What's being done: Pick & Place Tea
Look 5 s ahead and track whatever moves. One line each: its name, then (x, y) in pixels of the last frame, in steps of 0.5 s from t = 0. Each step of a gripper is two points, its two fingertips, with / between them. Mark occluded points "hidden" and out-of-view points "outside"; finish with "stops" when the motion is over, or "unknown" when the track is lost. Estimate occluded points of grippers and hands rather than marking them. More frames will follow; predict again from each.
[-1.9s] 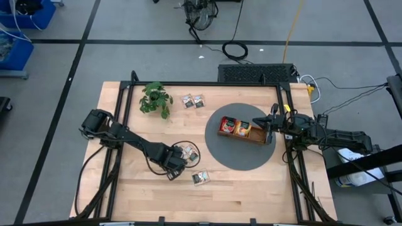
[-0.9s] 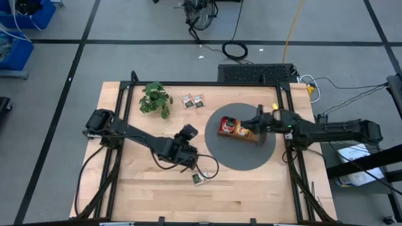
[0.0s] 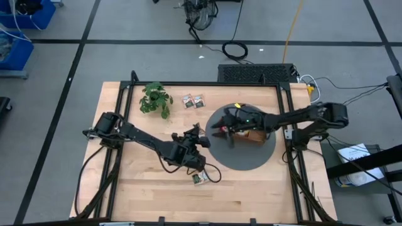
green-label tea bag: (200, 129) (202, 134) (203, 135) (203, 136) hidden (239, 128) (245, 129) (251, 129) (253, 130) stops
robot's left gripper: (199, 127)/(199, 127) (204, 134)/(204, 134) (206, 136)/(206, 136) (207, 136)/(206, 136) (199, 125)/(199, 129) (179, 108)/(187, 115) (167, 101)/(177, 110) (168, 97)/(176, 106) (200, 101)/(202, 113) (186, 90)/(189, 100) (185, 90)/(188, 101)
robot's right gripper: (211, 134)/(211, 128) (204, 143)/(202, 134) (204, 143)/(202, 137) (204, 141)/(204, 141) (211, 135)/(211, 135) (233, 134)/(233, 134) (244, 133)/(244, 133) (250, 131)/(250, 131) (252, 132)/(252, 131) (255, 134)/(255, 133) (254, 135)/(255, 134)

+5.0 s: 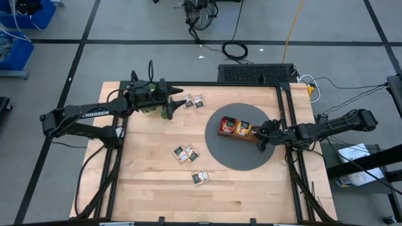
robot's right gripper: (254, 135)/(255, 134) (252, 135)/(254, 133) (252, 135)/(254, 133) (252, 135)/(253, 133) (256, 131)/(256, 130) (258, 127)/(258, 127) (260, 129)/(260, 129) (254, 135)/(254, 135) (258, 130)/(258, 130) (258, 130)/(260, 129) (257, 127)/(261, 123)

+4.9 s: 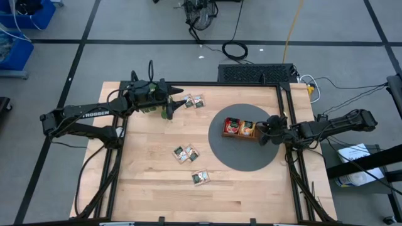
robot's right gripper: (257, 128)/(261, 124) (247, 137)/(248, 134) (256, 139)/(256, 139) (264, 133)/(264, 133) (265, 127)/(265, 127) (265, 126)/(265, 126) (260, 123)/(260, 123) (239, 130)/(239, 130) (233, 143)/(233, 138) stops

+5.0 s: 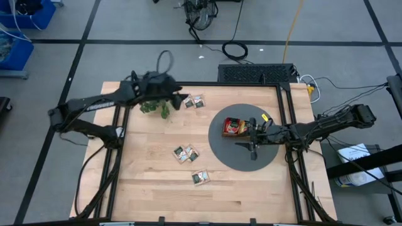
dark-label tea bag: (187, 101) hidden hidden hidden hidden hidden hidden (191, 110) (194, 129) hidden hidden
robot's left gripper: (184, 89)/(189, 96) (191, 92)/(194, 101) (188, 98)/(191, 107) (188, 101)/(191, 109) (189, 104)/(190, 107) (189, 109)/(189, 109) (187, 93)/(187, 93) (189, 103)/(189, 103) (188, 131)/(188, 131) (193, 128)/(191, 132) (191, 121)/(186, 128)

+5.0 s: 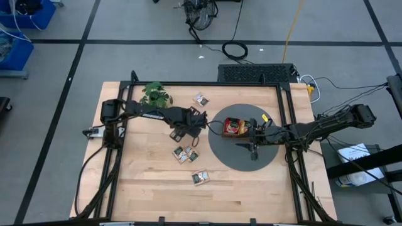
robot's left gripper: (191, 121)/(186, 128) (194, 122)/(187, 128) (194, 122)/(188, 128) (194, 124)/(188, 130) (194, 129)/(192, 131) (189, 135)/(189, 135) (203, 108)/(201, 116) (199, 118)/(196, 125) (197, 126)/(195, 132) (196, 119)/(195, 127) (189, 121)/(187, 130)

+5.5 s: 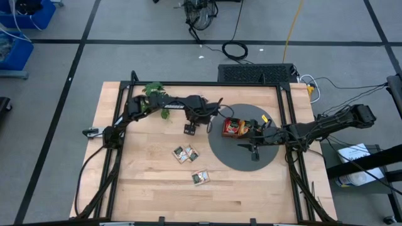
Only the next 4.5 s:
dark-label tea bag: hidden hidden (189, 117) (188, 116) (187, 116) (184, 118) hidden hidden hidden (212, 120)
robot's left gripper: (192, 115)/(189, 126) (197, 115)/(194, 126) (192, 110)/(191, 121) (188, 111)/(190, 122) (186, 110)/(190, 120) (185, 114)/(189, 123) (187, 119)/(187, 119) (206, 121)/(206, 121) (214, 112)/(214, 112) (215, 121)/(215, 121)
robot's right gripper: (236, 144)/(236, 138) (237, 144)/(237, 138) (237, 144)/(237, 139) (237, 144)/(237, 139) (237, 144)/(237, 139) (237, 144)/(237, 139) (237, 144)/(237, 139) (237, 144)/(237, 138) (231, 134)/(232, 129) (225, 127)/(226, 122)

